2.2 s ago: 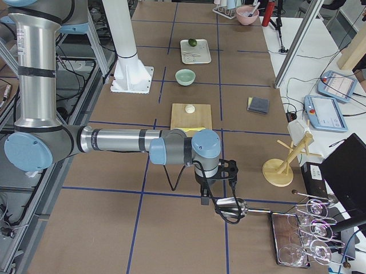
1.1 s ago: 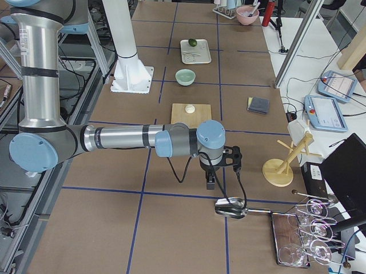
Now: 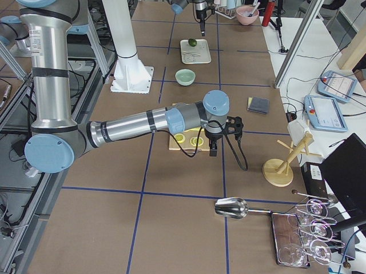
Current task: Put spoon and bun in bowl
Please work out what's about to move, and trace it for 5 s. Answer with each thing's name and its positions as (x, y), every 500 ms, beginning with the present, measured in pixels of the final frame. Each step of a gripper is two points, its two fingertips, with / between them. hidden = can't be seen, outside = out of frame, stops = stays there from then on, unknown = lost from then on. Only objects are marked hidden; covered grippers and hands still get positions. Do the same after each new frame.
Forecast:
right gripper: (213, 156)/(213, 152) (211, 145)/(211, 142) (210, 134)/(210, 131) (208, 123)/(208, 120) (208, 120)/(208, 117) (208, 117)/(208, 114) (204, 114)/(204, 112) (198, 112)/(198, 109) (194, 111)/(194, 108) stops
left gripper: (203, 36)/(203, 34) (200, 43)/(200, 40) (197, 50)/(197, 47) (195, 56)/(195, 53) (195, 55)/(195, 52) (195, 53)/(195, 51) (200, 51)/(200, 49) (206, 50)/(205, 48) (204, 53)/(204, 51) (203, 56)/(203, 54) (201, 59)/(201, 57)

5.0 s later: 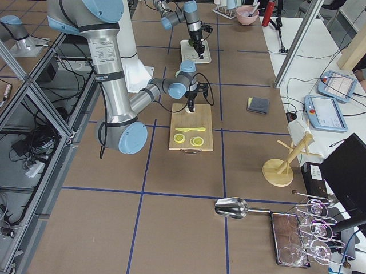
white spoon: (193, 57) hidden hidden hidden hidden hidden (192, 75) (192, 75) (192, 75) hidden (192, 75)
white bun: (190, 108) (192, 107) (193, 106) (198, 98) (196, 89) (191, 81) (186, 74) (184, 77) stops
right gripper: (191, 112)/(191, 107) (193, 110)/(193, 106) (195, 107)/(194, 104) (200, 99)/(199, 96) (198, 90)/(197, 87) (193, 81)/(191, 78) (189, 74)/(187, 71) (190, 75)/(188, 72) (194, 81)/(193, 78) (208, 98)/(208, 95) (217, 130)/(219, 128)
left gripper: (201, 59)/(201, 56) (199, 62)/(199, 60) (197, 65)/(197, 63) (197, 60)/(197, 58) (202, 50)/(202, 48) (209, 40)/(209, 38) (215, 31)/(214, 29) outside outside outside outside

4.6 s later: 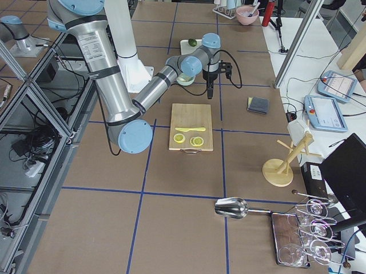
right gripper: (209, 99)/(210, 96) (218, 133)/(220, 131) (218, 170)/(222, 168) (213, 196)/(218, 194) (209, 204)/(212, 202) (210, 202)/(211, 199) (211, 201)/(211, 197) stops

